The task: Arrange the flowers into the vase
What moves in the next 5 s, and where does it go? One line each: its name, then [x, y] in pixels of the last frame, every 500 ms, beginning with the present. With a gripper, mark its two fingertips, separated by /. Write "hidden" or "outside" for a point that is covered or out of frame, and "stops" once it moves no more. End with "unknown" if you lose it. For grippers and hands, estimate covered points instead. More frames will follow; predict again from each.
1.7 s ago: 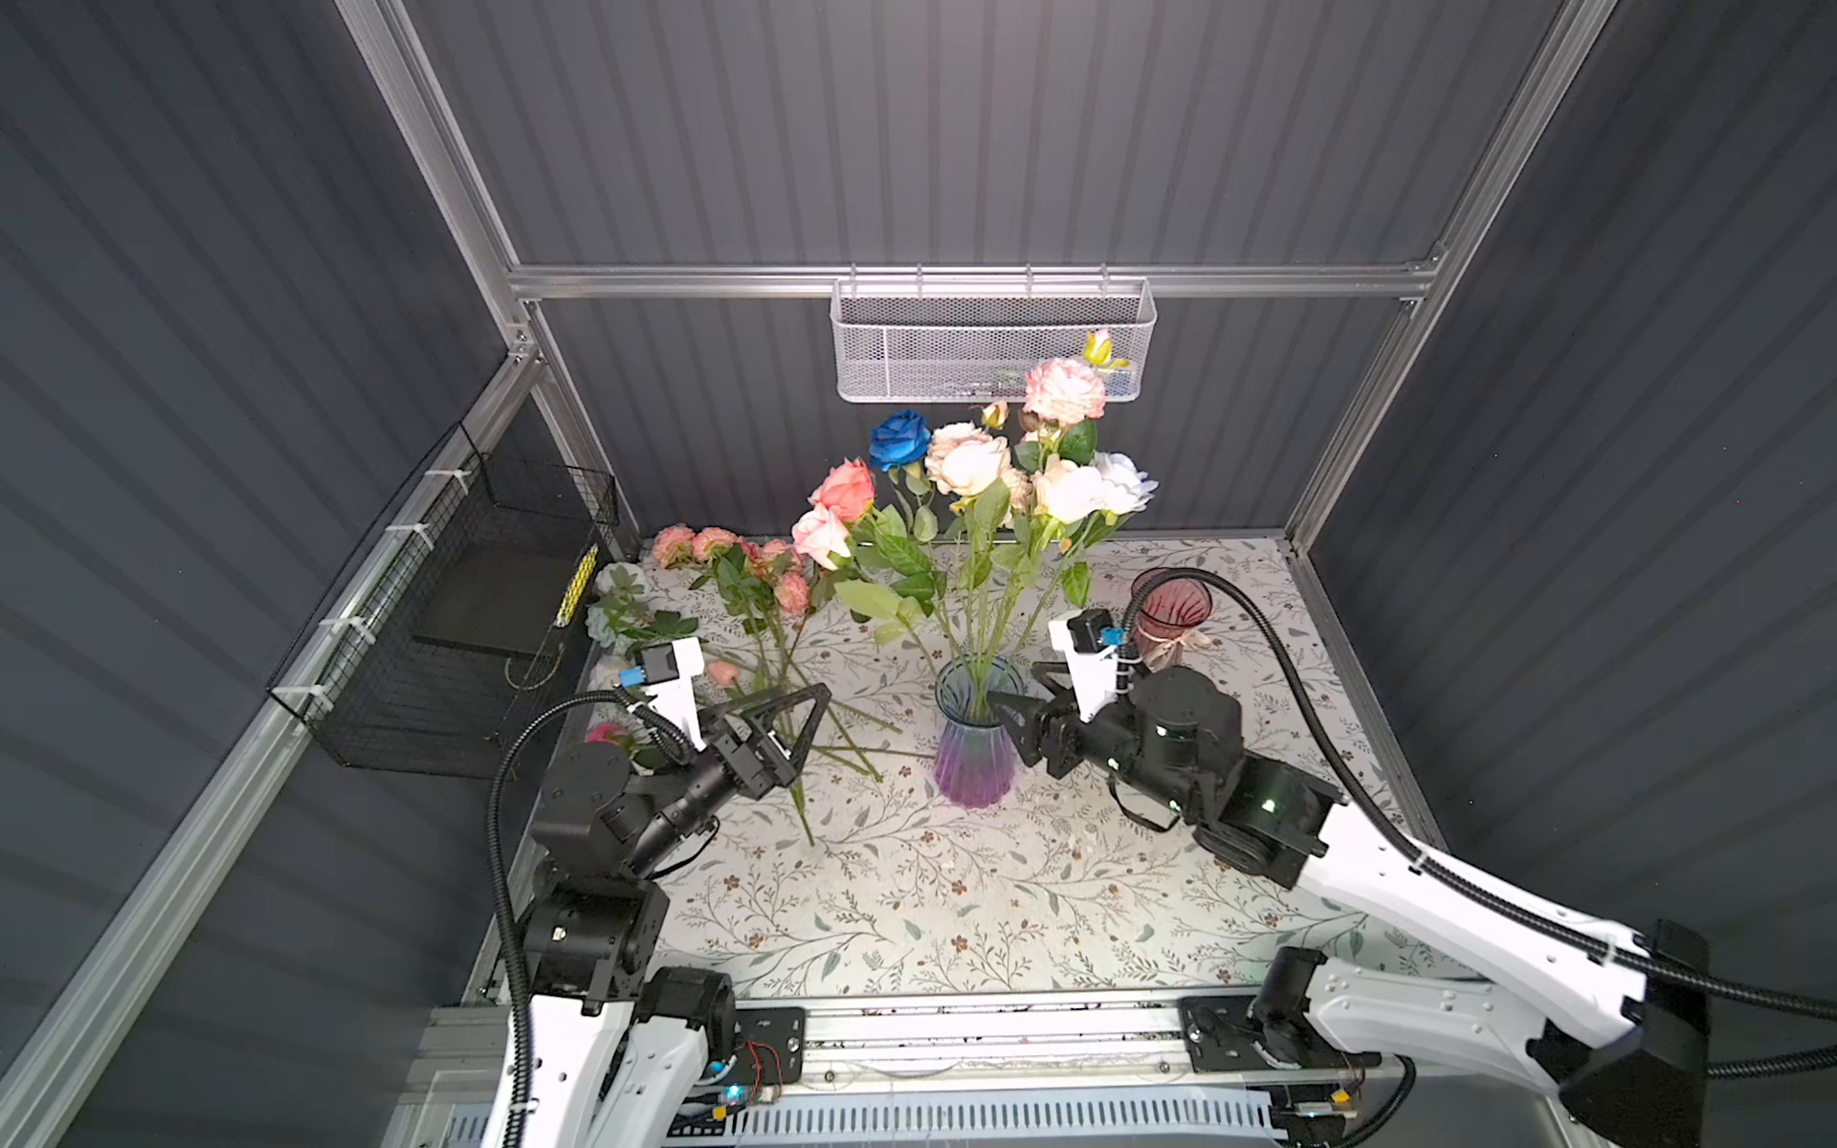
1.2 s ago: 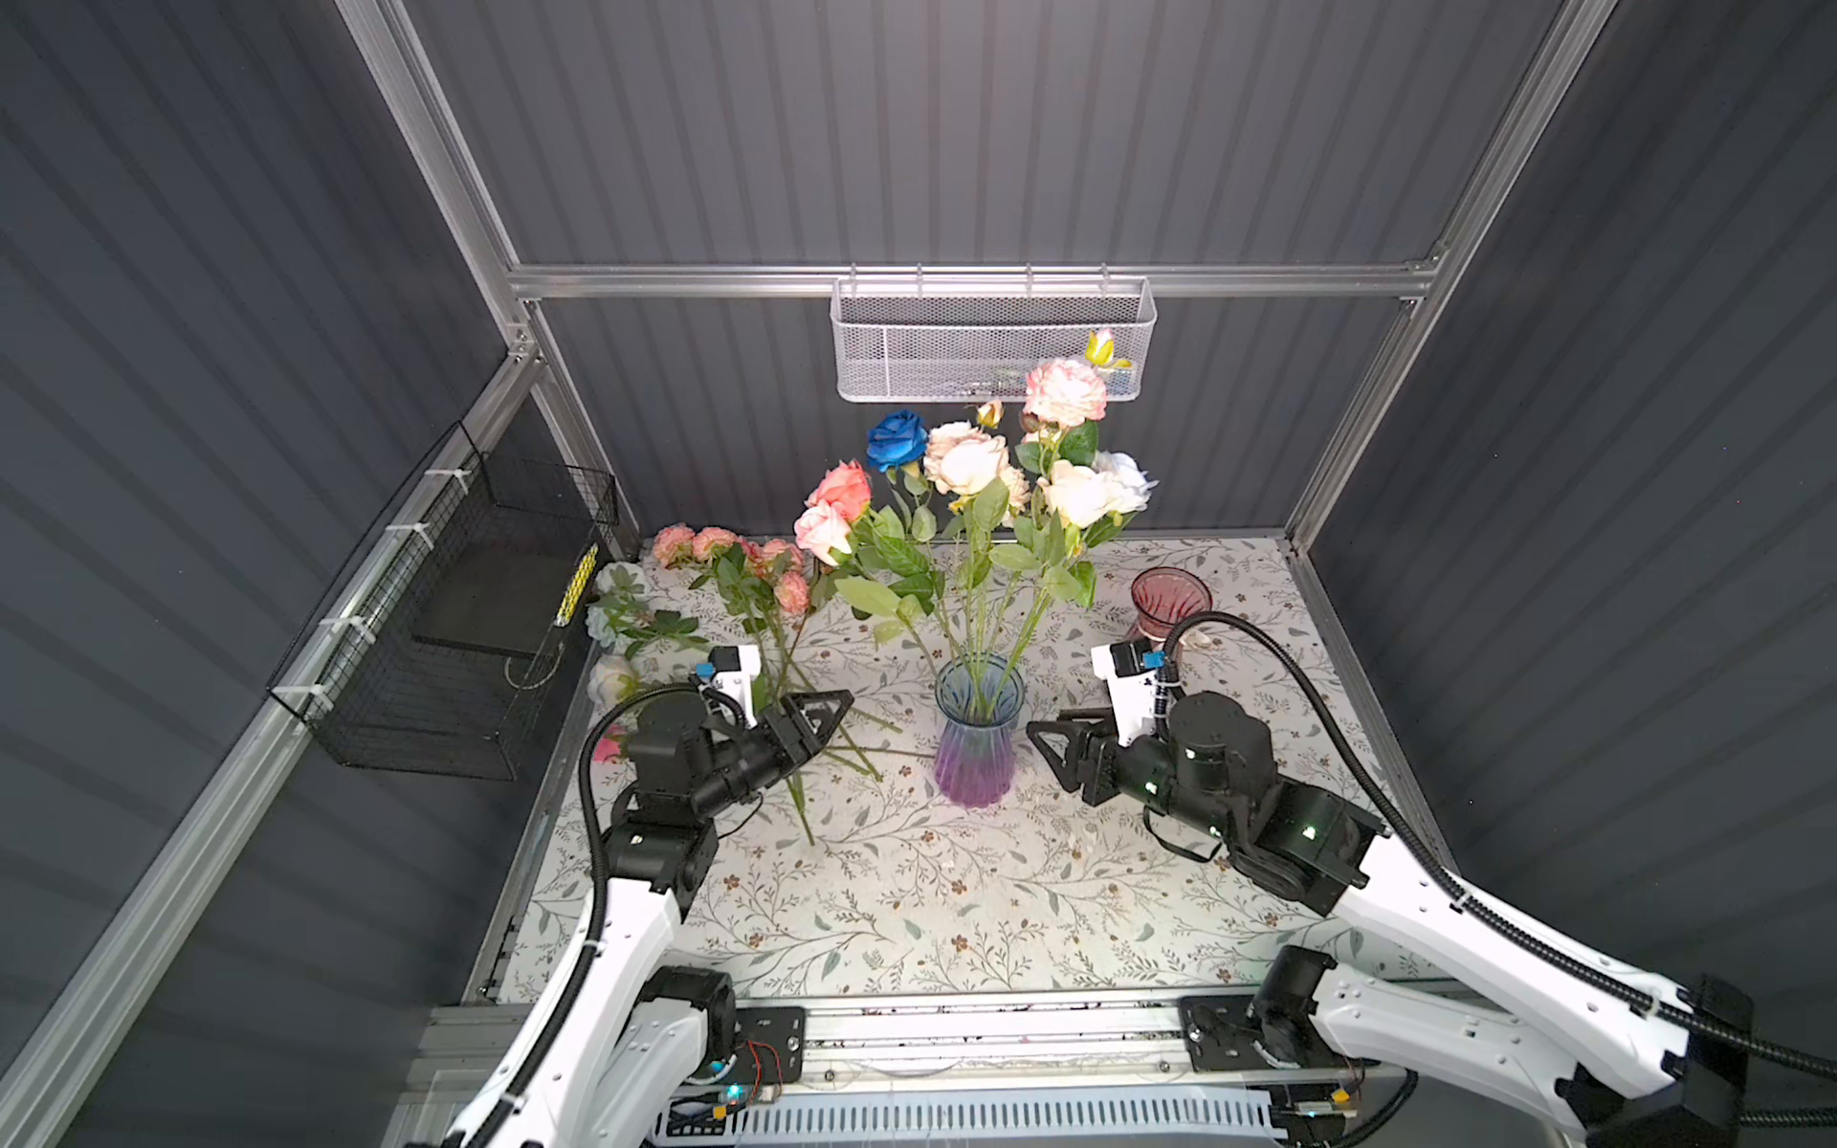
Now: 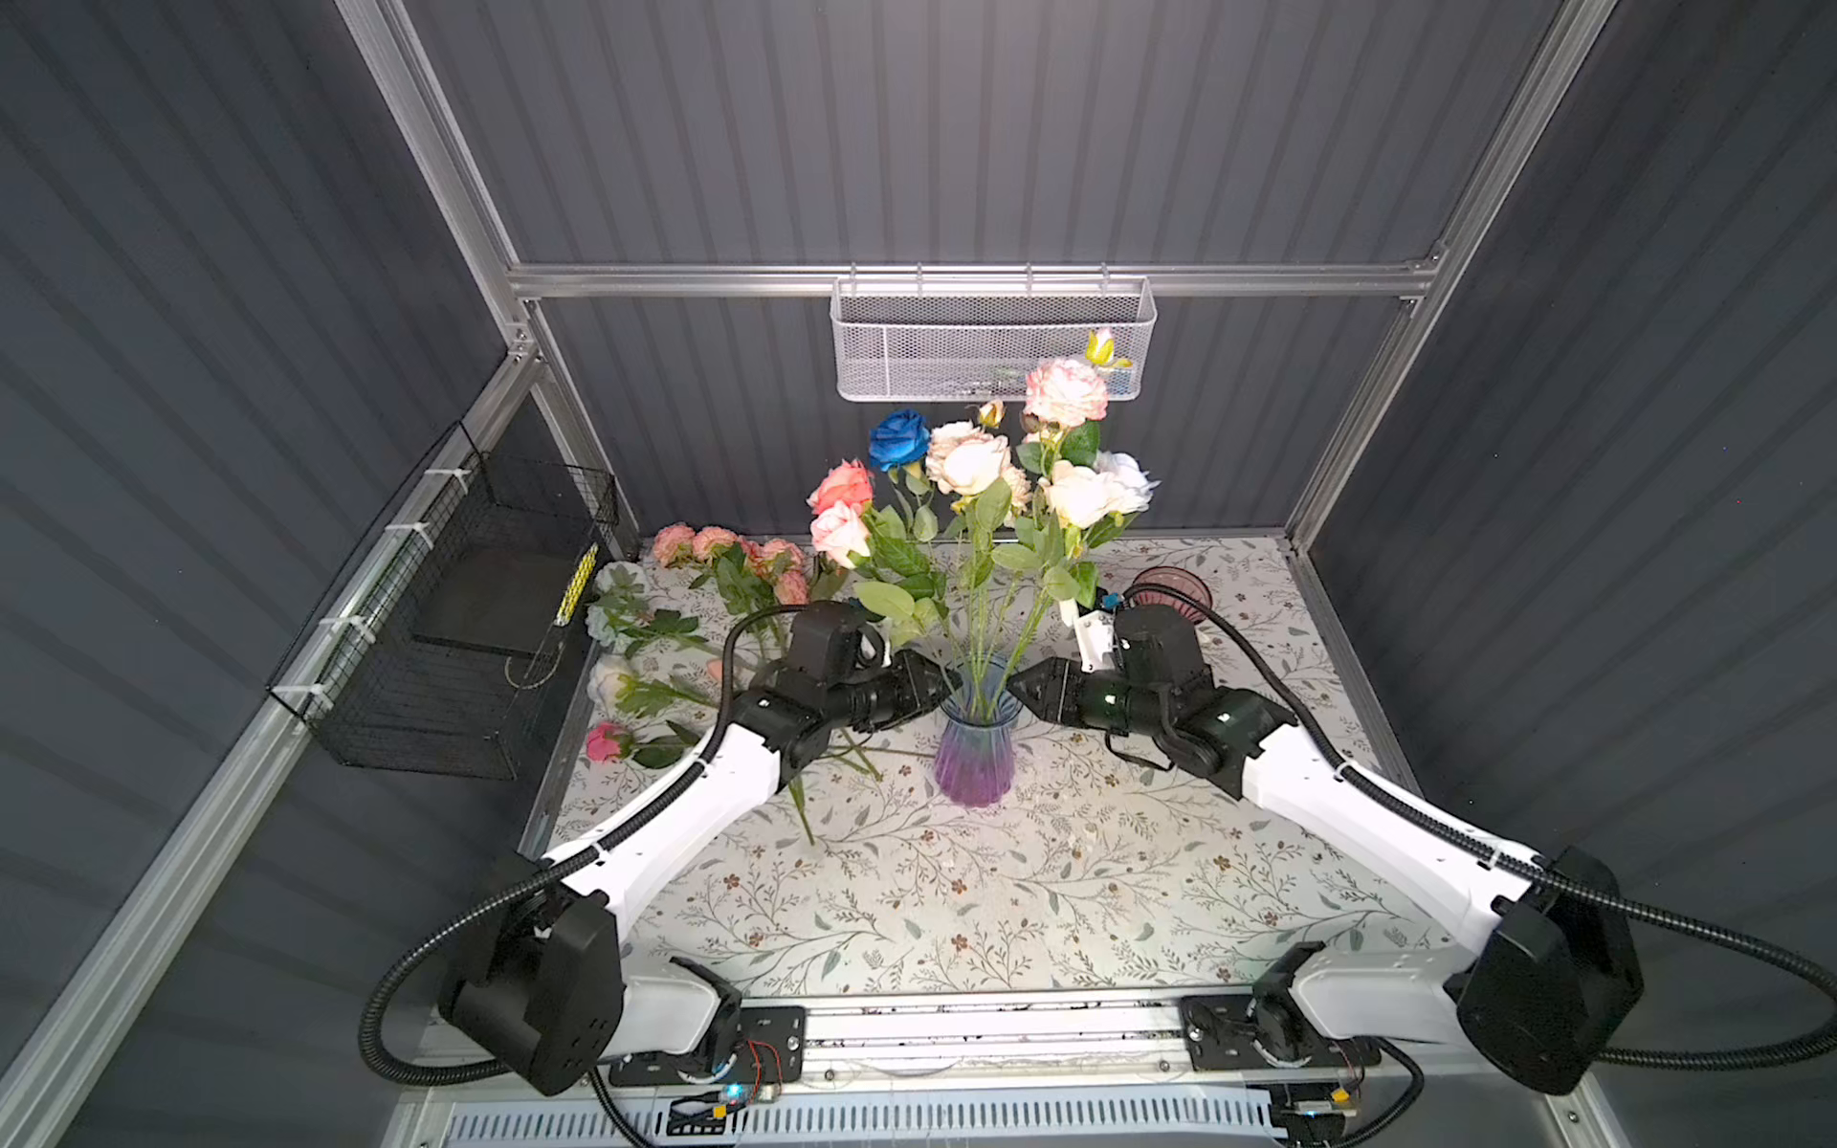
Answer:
blue-purple glass vase: [976, 738] [983, 726] [988, 681] [987, 638] [979, 620] stops
mixed rose bouquet: [979, 517] [983, 507] [989, 466] [986, 428] stops
red glass vase with ribbon: [1154, 640] [1154, 640] [1154, 640] [1154, 640] [1154, 640] [1154, 640] [1154, 640] [1154, 640] [1154, 640] [1152, 652] [1111, 700]
robot's left gripper: [950, 686]/[962, 681] [955, 675]/[964, 671] [975, 629]/[983, 625] [948, 570]/[955, 566] [942, 558]/[954, 552] [921, 549]/[942, 538] [868, 583]/[902, 565] [818, 632]/[875, 606] [800, 677]/[857, 657] [789, 696]/[849, 679] [788, 701]/[850, 684]
robot's right gripper: [1008, 685]/[1023, 688] [1013, 668]/[1018, 669] [1032, 626]/[1036, 627] [1007, 566]/[1011, 567] [998, 556]/[1013, 562] [1027, 549]/[1050, 562] [1064, 576]/[1093, 591] [1130, 613]/[1171, 630] [1193, 602]/[1234, 629] [1184, 623]/[1195, 629] [1148, 683]/[1155, 685]

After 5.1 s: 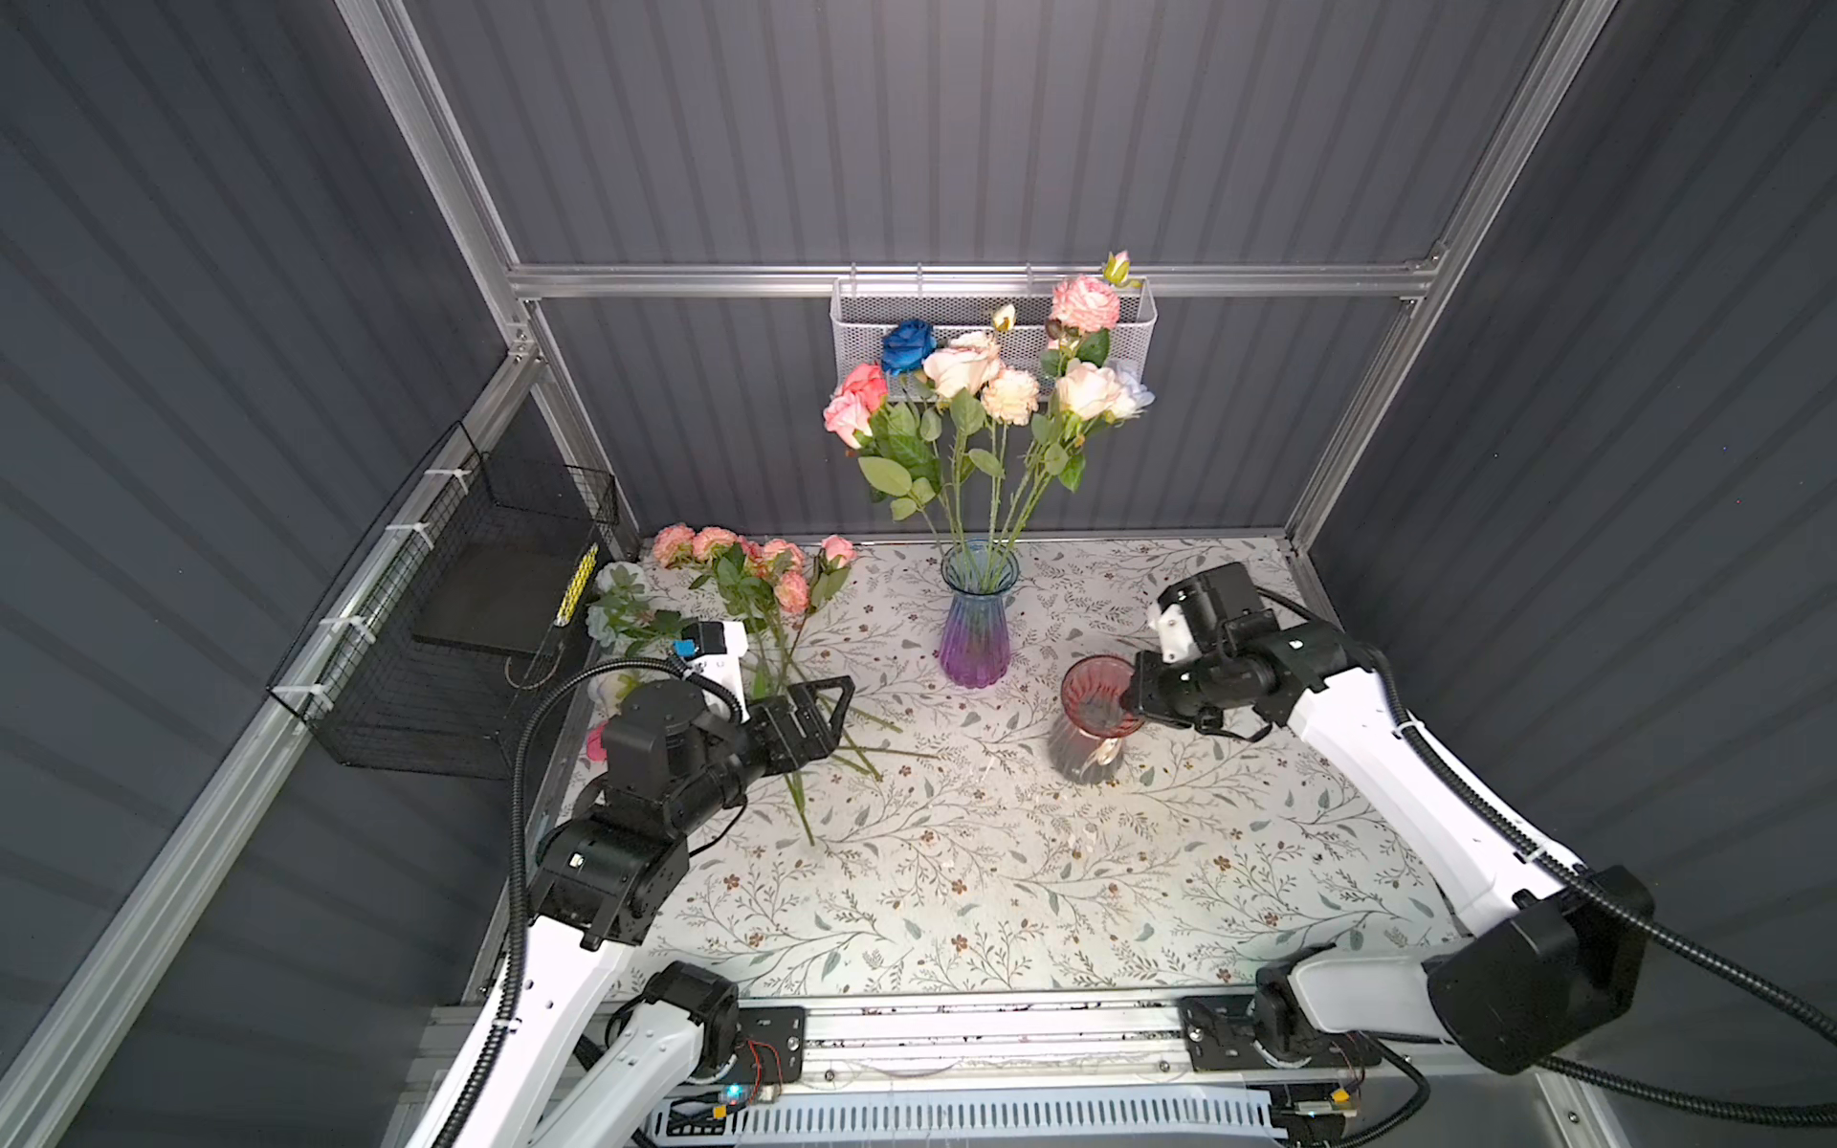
red glass vase with ribbon: [1094, 717] [1005, 758] [987, 763] stops
hot pink rose: [706, 746] [706, 746] [706, 746] [706, 746] [706, 746] [706, 746] [709, 738] [713, 723] [718, 709] [804, 602] [890, 495]
robot's left gripper: [789, 701]/[851, 685] [788, 707]/[851, 690] [787, 710]/[851, 694] [787, 712]/[849, 692] [788, 702]/[825, 688] [759, 752]/[778, 726] [762, 754]/[775, 730] [764, 745]/[771, 732] [762, 717]/[764, 714] [789, 622]/[792, 620] [942, 541]/[945, 541]
robot's right gripper: [1122, 703]/[1129, 705] [1028, 731]/[1034, 731] [980, 719]/[1023, 716] [1040, 701]/[1078, 693] [1058, 743]/[1090, 733] [1074, 752]/[1106, 741] [1085, 749]/[1118, 739] [1090, 746]/[1123, 737] stops

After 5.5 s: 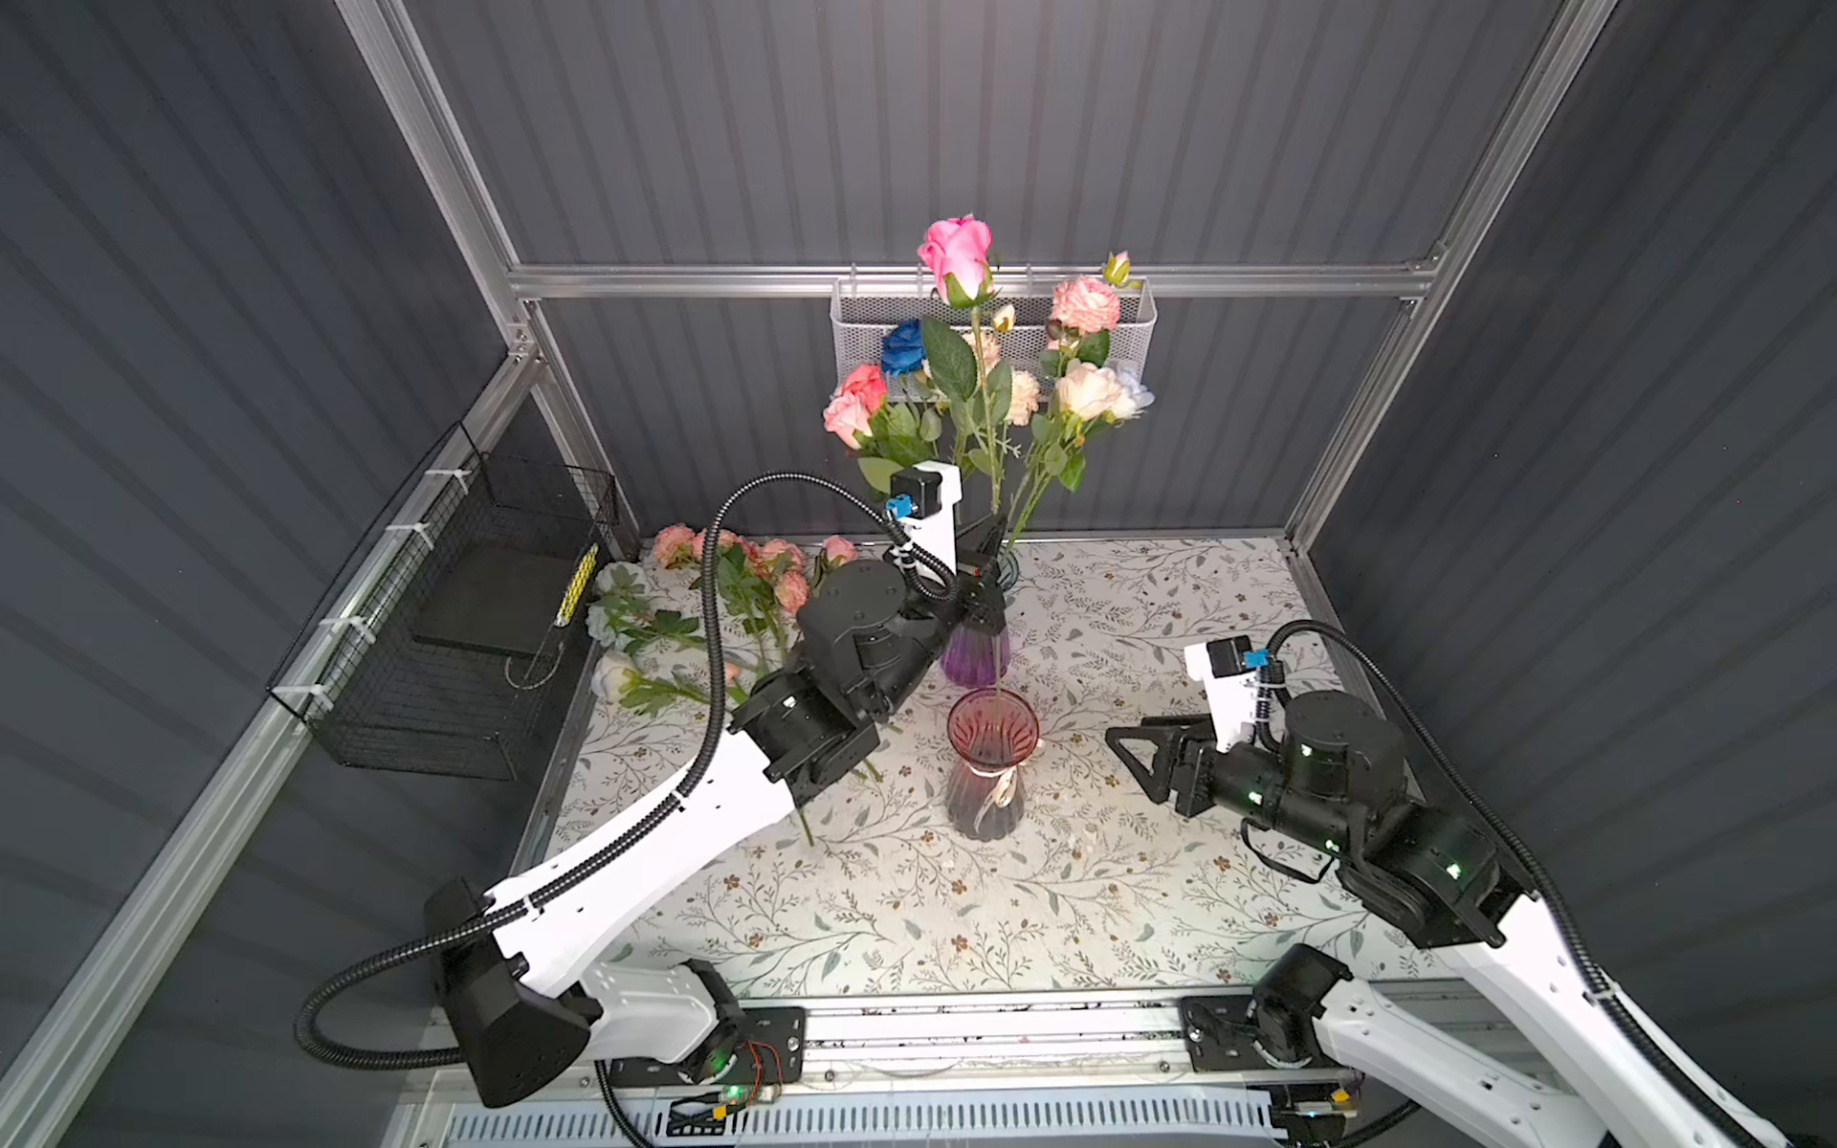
hot pink rose: [976, 387] [991, 475] [1033, 575] [1036, 591] stops
pale pink rose: [807, 614] [807, 614] [807, 614] [807, 614] [807, 614] [807, 614] [806, 614] [804, 612] [793, 605] [756, 523] [684, 382]
robot's left gripper: [998, 516]/[1002, 518] [1003, 579]/[1006, 580] [984, 646]/[1027, 659] [889, 659]/[970, 667] [789, 712]/[833, 695] [727, 753]/[766, 730] [733, 758]/[759, 744] [757, 760]/[773, 753] [772, 763]/[775, 762] [769, 702]/[773, 700] [754, 636]/[758, 635]

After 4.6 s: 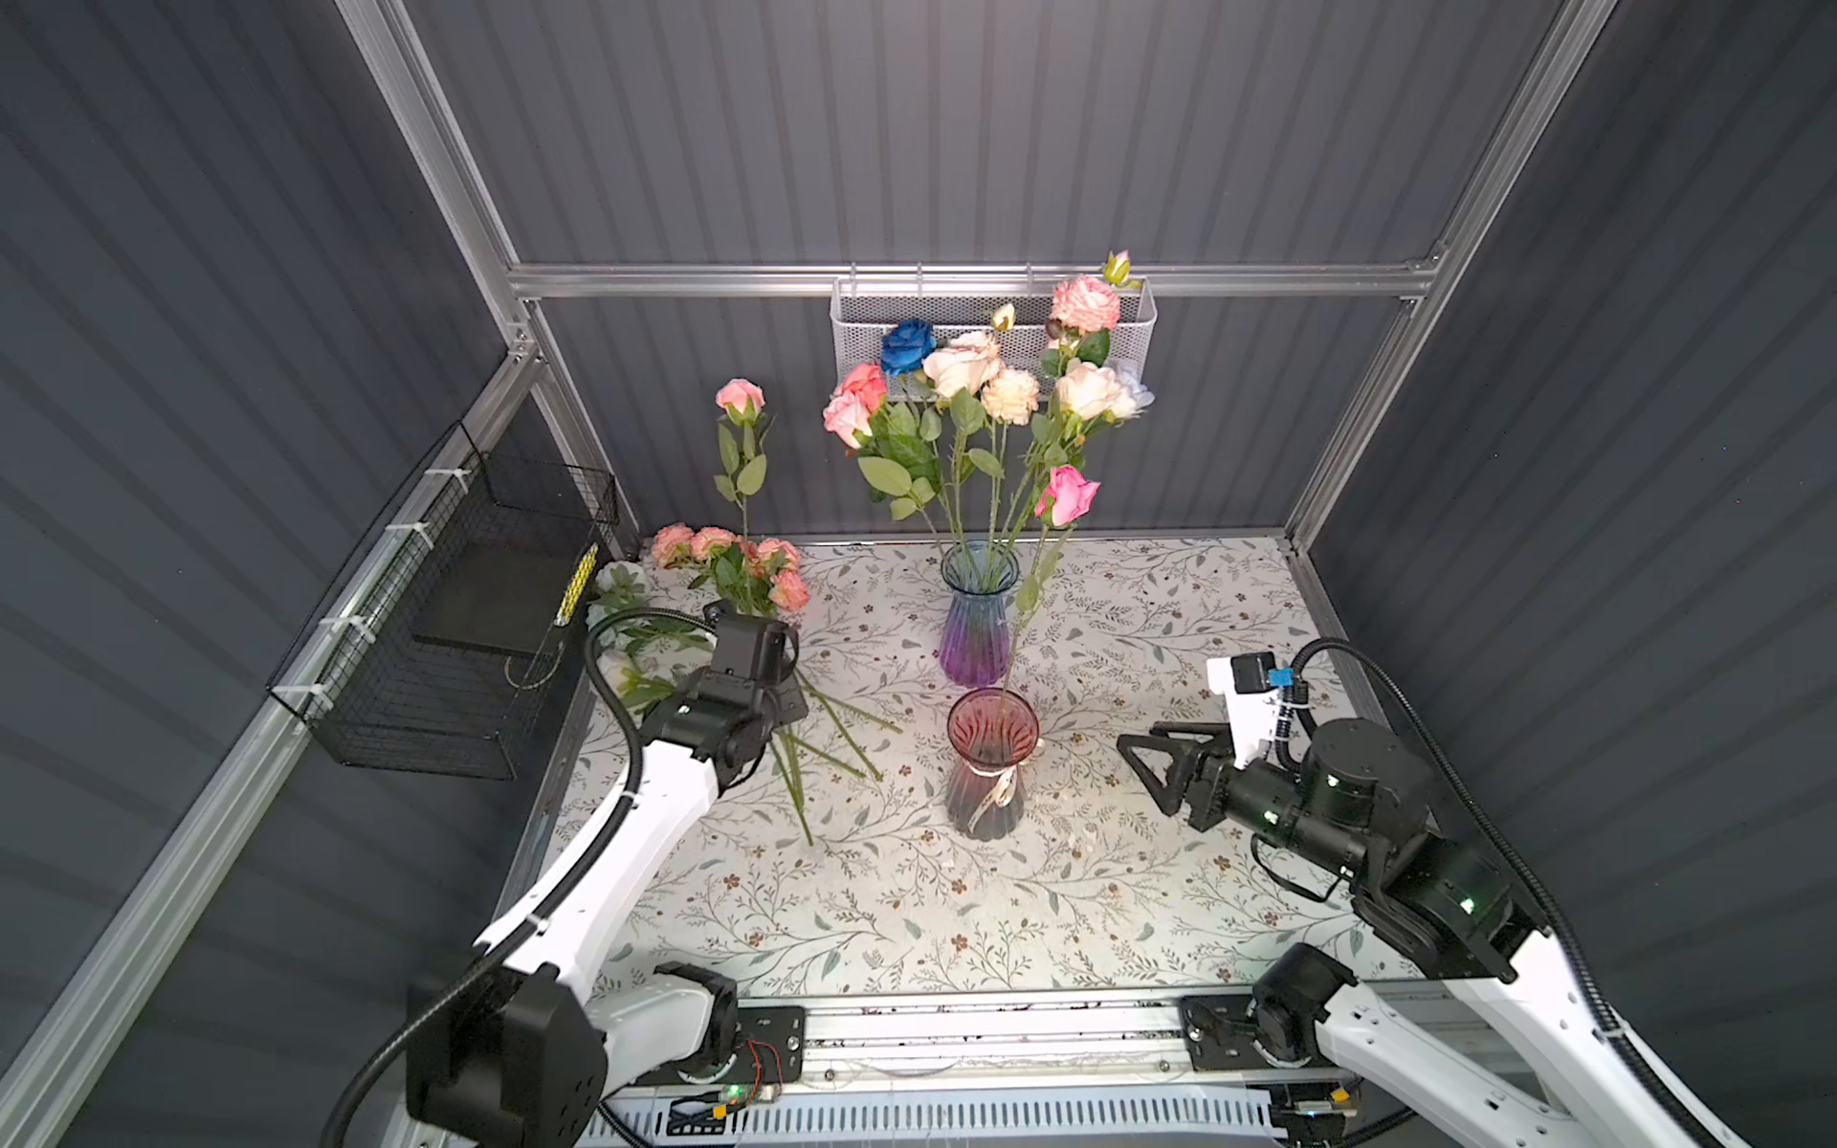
pale pink rose: [743, 494] [662, 342] [841, 292] [929, 290] [971, 337] [1097, 395] [988, 499] [960, 583] stops
robot's left gripper: [764, 689]/[768, 688] [753, 618]/[757, 617] [852, 639]/[855, 641] [886, 691]/[887, 694] [869, 670]/[899, 707] [802, 656]/[862, 669] [785, 680]/[848, 683] [779, 693]/[842, 686] [783, 721]/[825, 704] [768, 735]/[786, 720] [765, 745]/[779, 727]
robot's right gripper: [1118, 741]/[1150, 729] [1107, 693]/[1133, 678] [950, 626]/[969, 589] [889, 563]/[910, 525] [918, 551]/[919, 549] [1030, 558]/[1032, 556] [977, 612]/[979, 610] [986, 680]/[1027, 650] [1027, 741]/[1059, 710] [1057, 755]/[1089, 724] [1080, 760]/[1112, 729]

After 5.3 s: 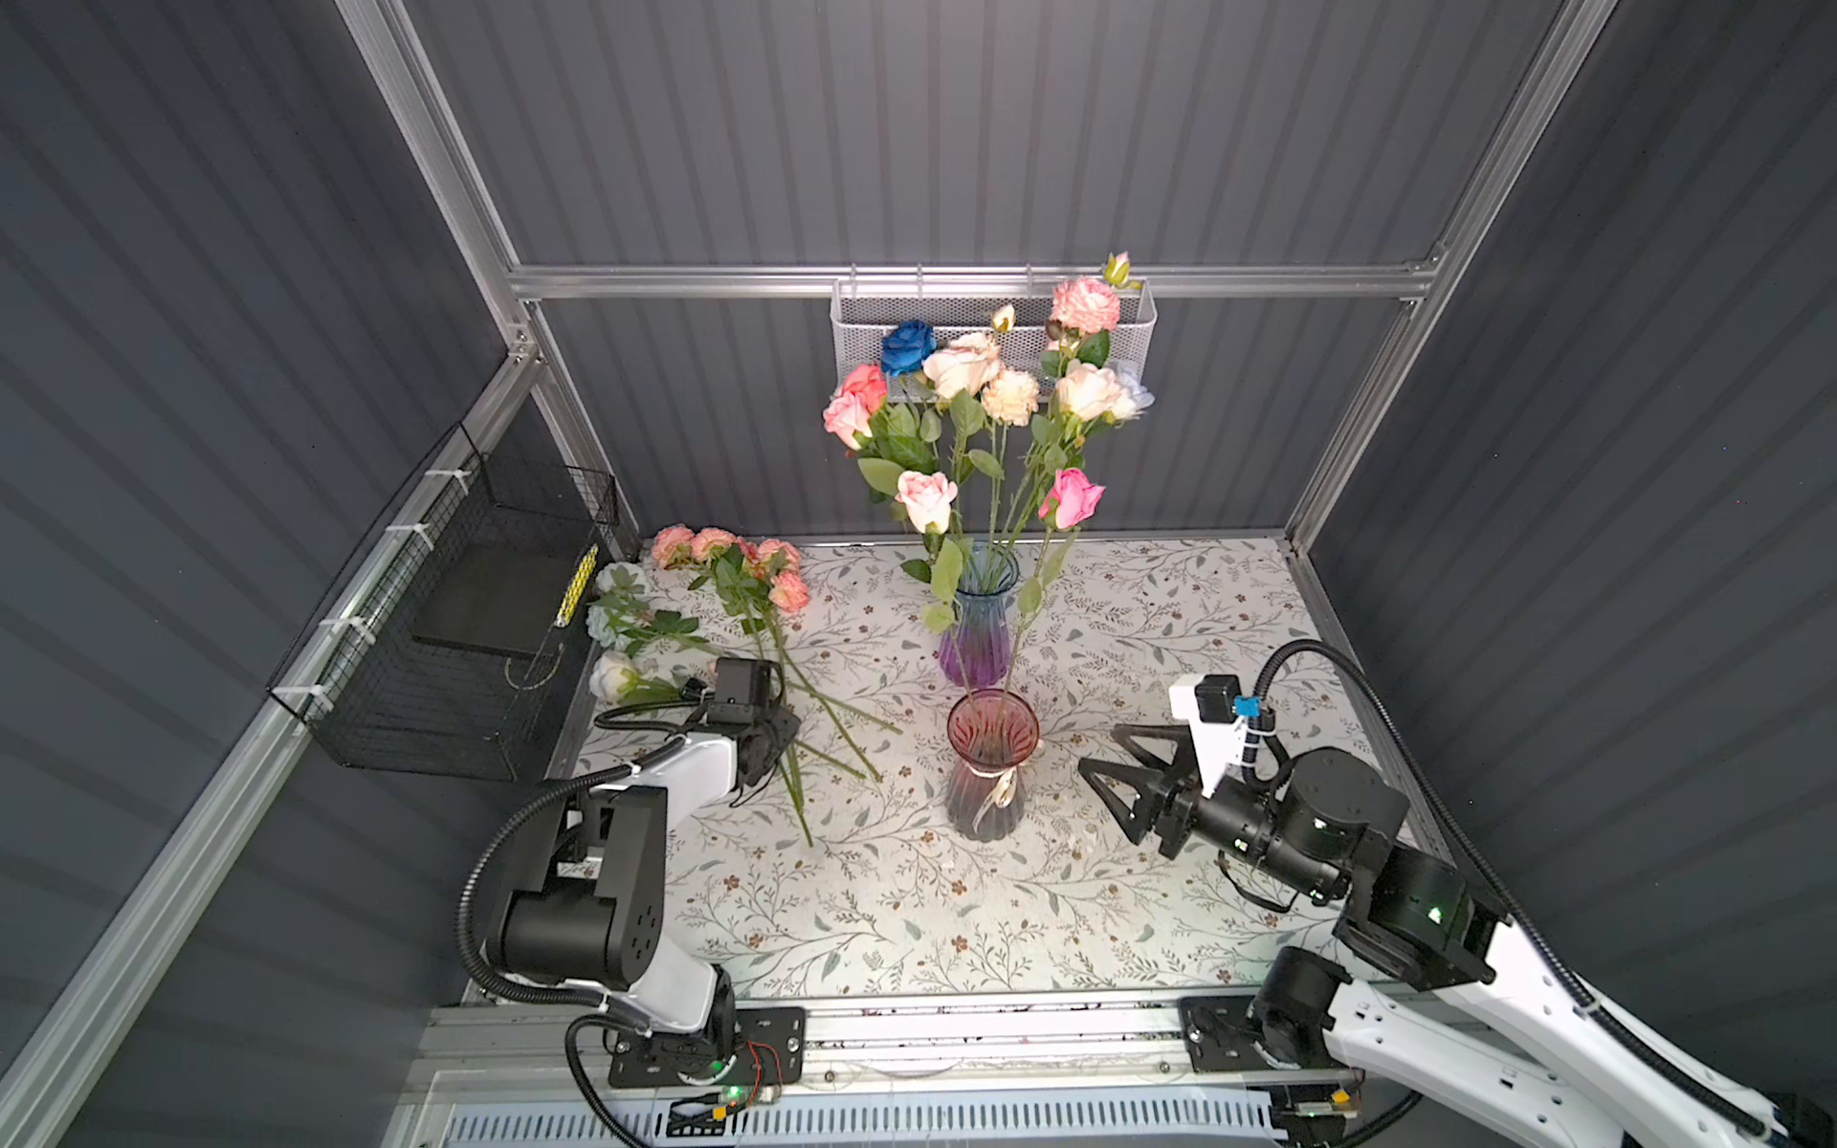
white rose: [689, 703] [700, 692] [699, 660] [713, 598] [775, 545] [836, 491] [876, 485] [1042, 545] [1056, 499] [1008, 563] [970, 614]
robot's left gripper: [768, 741]/[781, 723] [776, 731]/[781, 725] [765, 701]/[767, 698] [771, 594]/[773, 591] [833, 605]/[835, 606] [859, 671]/[860, 675] [863, 665]/[869, 690] [804, 630]/[852, 658] [777, 669]/[836, 672] [771, 679]/[831, 679] [761, 691]/[823, 678]
robot's right gripper: [1079, 762]/[1111, 730] [1081, 760]/[1113, 729] [1085, 764]/[1117, 733] [1091, 749]/[1123, 715] [1027, 682]/[1046, 640] [885, 601]/[898, 563] [843, 593]/[845, 587] [987, 639]/[988, 635] [1006, 568]/[1008, 565] [970, 667]/[999, 646] [1028, 702]/[1063, 672]

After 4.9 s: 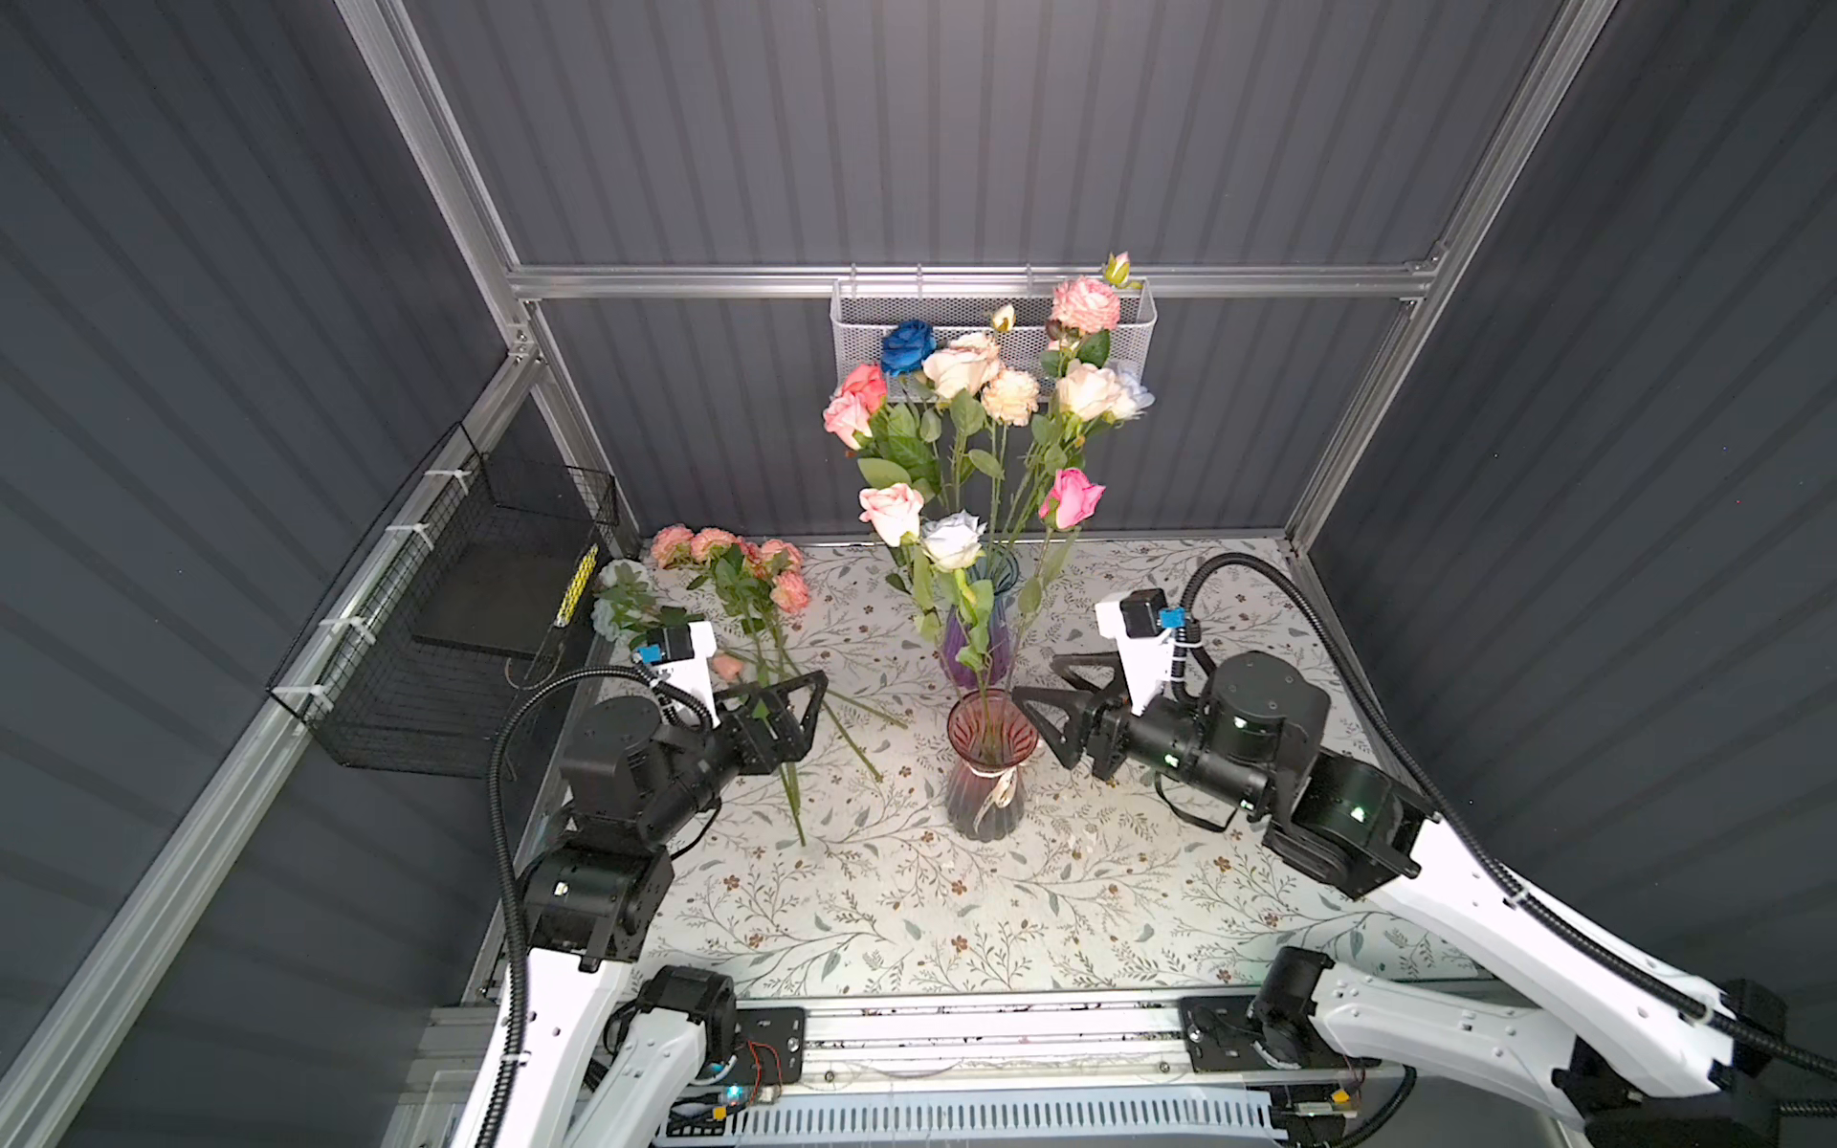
leafy spray of bluish-white flowers: [692, 631] [692, 631] [692, 631] [692, 631] [693, 630] [694, 623] [692, 592] [658, 507] [687, 433] [769, 414] [781, 410]
robot's left gripper: [762, 687]/[824, 677] [777, 723]/[816, 704] [751, 706]/[773, 686] [742, 667]/[757, 650] [749, 670]/[761, 653] [752, 655]/[755, 650] [740, 618]/[743, 615] [729, 551]/[732, 548] [763, 582]/[766, 581] [806, 647]/[808, 650] [803, 636]/[818, 669]
robot's right gripper: [1014, 692]/[1051, 662] [1049, 729]/[1084, 700] [1067, 734]/[1101, 705] [1078, 737]/[1112, 707] [1082, 736]/[1118, 707] [1085, 735]/[1121, 705] [1088, 734]/[1124, 705] [1092, 732]/[1126, 700] [1000, 749]/[1018, 706] [819, 762]/[838, 702] [788, 758]/[789, 753]

